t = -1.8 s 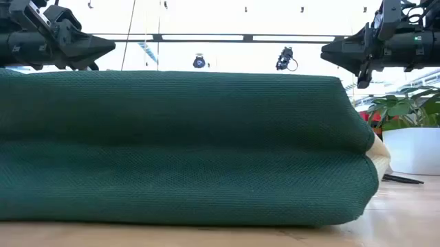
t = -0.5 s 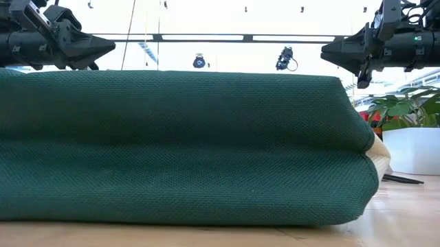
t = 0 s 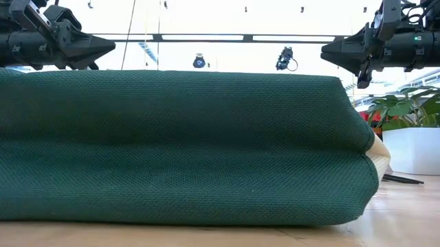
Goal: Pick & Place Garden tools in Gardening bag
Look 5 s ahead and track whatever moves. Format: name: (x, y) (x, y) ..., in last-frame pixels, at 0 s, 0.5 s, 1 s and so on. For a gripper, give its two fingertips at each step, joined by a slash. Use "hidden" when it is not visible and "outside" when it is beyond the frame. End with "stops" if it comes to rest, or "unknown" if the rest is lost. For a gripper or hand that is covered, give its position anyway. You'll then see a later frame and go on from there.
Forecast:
robot's left gripper: (114, 47)/(113, 45) (116, 49)/(115, 47) (113, 42)/(112, 41) (114, 41)/(113, 40) (109, 34)/(108, 32) (113, 22)/(112, 20) (145, 58)/(140, 50) (153, 79)/(143, 66) (140, 117)/(131, 104) (139, 120)/(130, 107) (135, 130)/(125, 115)

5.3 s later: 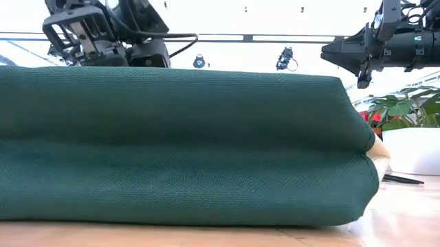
beige and green gardening bag: (181, 146) (181, 145) (179, 144) (177, 143) (177, 128) (172, 121) (173, 114) (204, 107) (229, 111) stops
robot's left gripper: (132, 142)/(123, 128) (123, 134)/(111, 116) (118, 127)/(117, 126) (131, 107)/(131, 107) (141, 78)/(141, 78) (165, 42)/(165, 42) (163, 65)/(163, 64) (145, 71)/(144, 71) (159, 74)/(159, 74) (164, 74)/(163, 74) (166, 75)/(164, 74)
robot's right gripper: (320, 50)/(320, 55) (320, 50)/(320, 55) (320, 50)/(320, 55) (320, 50)/(320, 55) (320, 50)/(320, 55) (320, 50)/(320, 56) (320, 50)/(320, 56) (318, 31)/(316, 38) (266, 25)/(267, 31) (237, 53)/(239, 57) (245, 49)/(247, 55)

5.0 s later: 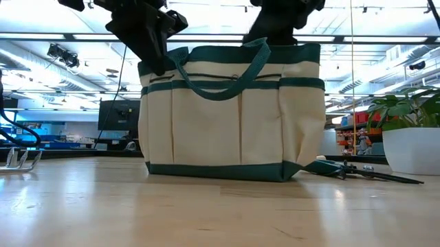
beige and green gardening bag: (232, 113) (233, 112) (234, 112) (233, 112) (226, 110) (220, 108) (221, 107) (224, 113) stops
robot's left gripper: (166, 75)/(164, 74) (167, 74)/(165, 74) (168, 73)/(166, 73) (169, 73)/(167, 73) (155, 67)/(155, 67) (136, 56)/(134, 56) (146, 57)/(145, 57) (162, 65)/(157, 64) (163, 61)/(159, 59) (182, 26)/(175, 18) (210, 37)/(203, 23)
robot's right gripper: (245, 49)/(247, 55) (241, 56)/(242, 63) (233, 68)/(235, 74) (231, 87)/(233, 92) (232, 85)/(232, 85) (234, 92)/(234, 92) (232, 92)/(232, 92) (233, 92)/(233, 92) (232, 89)/(233, 91) stops

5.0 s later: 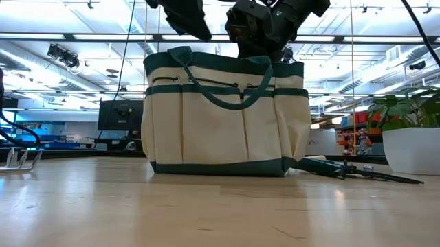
beige and green gardening bag: (225, 115) (225, 115) (225, 115) (225, 115) (223, 109) (220, 101) (217, 93) (215, 93) (213, 101) (212, 104) (213, 105)
robot's left gripper: (210, 37)/(203, 23) (224, 49)/(220, 36) (228, 54)/(225, 45) (225, 75)/(222, 70) (226, 75)/(224, 70) (225, 57)/(225, 57) (200, 28)/(200, 27) (197, 34)/(195, 33) (206, 44)/(202, 40) (208, 44)/(196, 29) (203, 33)/(188, 17)
robot's right gripper: (230, 88)/(232, 90) (230, 87)/(231, 90) (230, 88)/(232, 90) (231, 89)/(232, 91) (234, 91)/(235, 93) (235, 94)/(235, 94) (239, 98)/(239, 98) (236, 96)/(236, 96) (234, 92)/(235, 94) (233, 90)/(236, 94) (228, 83)/(230, 88)

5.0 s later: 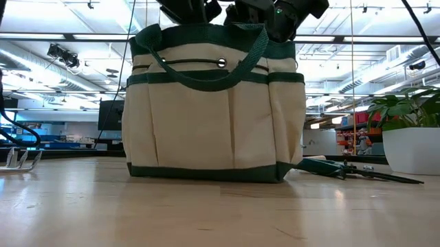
robot's left gripper: (203, 33)/(188, 17) (208, 25)/(199, 13) (179, 19)/(175, 14) (168, 45)/(165, 45) (176, 68)/(171, 68) (184, 97)/(179, 98) (196, 96)/(191, 97) (200, 108)/(194, 110) (209, 121)/(204, 122) (207, 128)/(199, 130) (208, 139)/(199, 143)
robot's right gripper: (228, 83)/(230, 88) (222, 55)/(224, 62) (238, 55)/(240, 60) (243, 56)/(245, 61) (249, 60)/(251, 64) (257, 61)/(258, 66) (260, 64)/(262, 68) stops

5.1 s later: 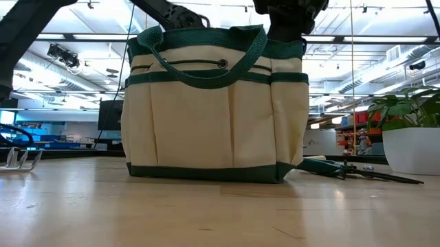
translucent green spray bottle: hidden hidden hidden hidden (169, 5) (159, 0) (162, 1) (172, 4) (187, 12) (188, 20) (188, 26)
robot's left gripper: (205, 145)/(196, 149) (195, 156)/(189, 159) (186, 140)/(181, 143) (199, 57)/(197, 53) outside outside outside outside outside outside outside
robot's right gripper: (261, 62)/(263, 66) (261, 61)/(262, 66) (260, 61)/(262, 66) (260, 61)/(261, 65) (267, 68)/(269, 72) (282, 72)/(284, 74) (288, 52)/(290, 56) (284, 48)/(286, 52) (284, 48)/(286, 52) (280, 44)/(282, 49) (279, 43)/(281, 48)

